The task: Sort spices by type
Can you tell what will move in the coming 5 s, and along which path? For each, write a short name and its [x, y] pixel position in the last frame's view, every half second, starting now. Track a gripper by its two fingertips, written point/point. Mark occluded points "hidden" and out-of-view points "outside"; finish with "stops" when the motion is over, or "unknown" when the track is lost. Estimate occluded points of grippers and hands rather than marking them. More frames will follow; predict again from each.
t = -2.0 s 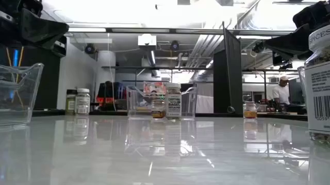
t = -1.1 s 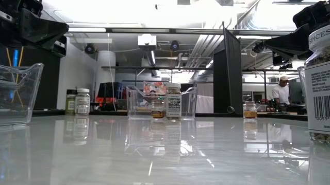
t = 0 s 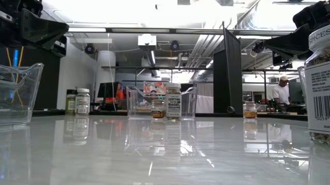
everything bagel sesame seasoning jar: [173, 102] [173, 102] [173, 102] [173, 102] [173, 102] [173, 102] [175, 102] [175, 102] [201, 47] [311, 0] hidden
robot's right gripper: [264, 45]/[264, 45] [262, 45]/[262, 45] outside [170, 32]/[170, 32] [160, 66]/[178, 71] [164, 86]/[185, 87] [166, 93]/[186, 93] [170, 98]/[182, 98] [199, 36]/[208, 39] outside outside

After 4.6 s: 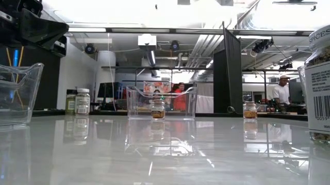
robot's right gripper: outside outside outside outside/[325, 83] outside/[309, 47] outside outside outside outside outside outside

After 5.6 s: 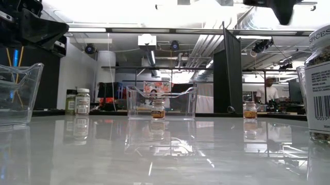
white-capped jar of coarse brown spices: [329, 84] [321, 86] [296, 63] [270, 38] hidden hidden hidden hidden hidden hidden hidden
robot's right gripper: outside/[293, 25] outside/[295, 63] outside/[298, 90] [301, 48]/[281, 58] [317, 9]/[318, 18] outside outside outside outside outside outside

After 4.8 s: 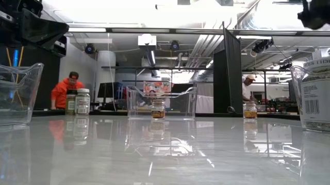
robot's left gripper: [67, 28]/[67, 28] [67, 28]/[67, 28] [67, 28]/[67, 28] [67, 28]/[67, 28] [67, 28]/[67, 28] [67, 28]/[67, 28] outside outside [102, 37]/[103, 37] [95, 75]/[101, 73] [89, 80]/[91, 80]
robot's right gripper: outside outside outside outside outside outside [249, 12]/[249, 12] [216, 24]/[216, 24] [215, 26]/[215, 26] [213, 26]/[213, 26] [210, 40]/[210, 40]

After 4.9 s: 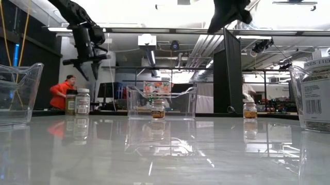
white-capped jar of green herbs: [82, 102] [82, 102] [82, 102] [82, 102] [82, 102] [93, 102] [108, 102] [123, 101] [125, 98] stops
robot's left gripper: [89, 80]/[95, 79] [88, 82]/[88, 82] [86, 84]/[86, 84] [84, 87]/[84, 87] [83, 88]/[83, 88] [94, 91]/[94, 91] [107, 91]/[107, 91] [121, 90]/[121, 90] [121, 84]/[121, 84] [134, 47]/[134, 46] [158, 25]/[161, 10]
robot's right gripper: [210, 36]/[210, 36] [210, 46]/[210, 46] [210, 47]/[210, 47] [209, 47]/[209, 47] [209, 47]/[209, 47] [209, 47]/[209, 47] [209, 47]/[209, 47] [210, 47]/[210, 47] [210, 47]/[210, 47] [210, 46]/[210, 46] [222, 16]/[222, 16]

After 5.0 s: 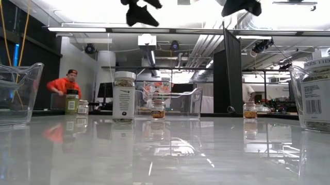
white-capped jar of green herbs: [124, 97] [124, 102] [124, 108] [123, 112] [122, 114] [122, 114] [123, 114] [127, 104] [148, 55] [143, 15] [140, 10]
robot's left gripper: [158, 25]/[161, 10] [154, 59]/[154, 49] [128, 73]/[126, 66] [133, 83]/[132, 77] [130, 80]/[112, 76] [125, 101]/[100, 103] [132, 110]/[104, 114] [127, 120]/[111, 123] [144, 68]/[139, 67] [135, 22]/[135, 21] [137, 24]/[135, 24]
robot's right gripper: [222, 16]/[222, 16] [234, 20]/[234, 20] [238, 23]/[238, 23] [238, 23]/[238, 23] [238, 23]/[238, 23] [236, 21]/[236, 21] [229, 15]/[229, 15] [229, 16]/[229, 16] outside/[211, 9] outside/[171, 7] outside/[158, 16]

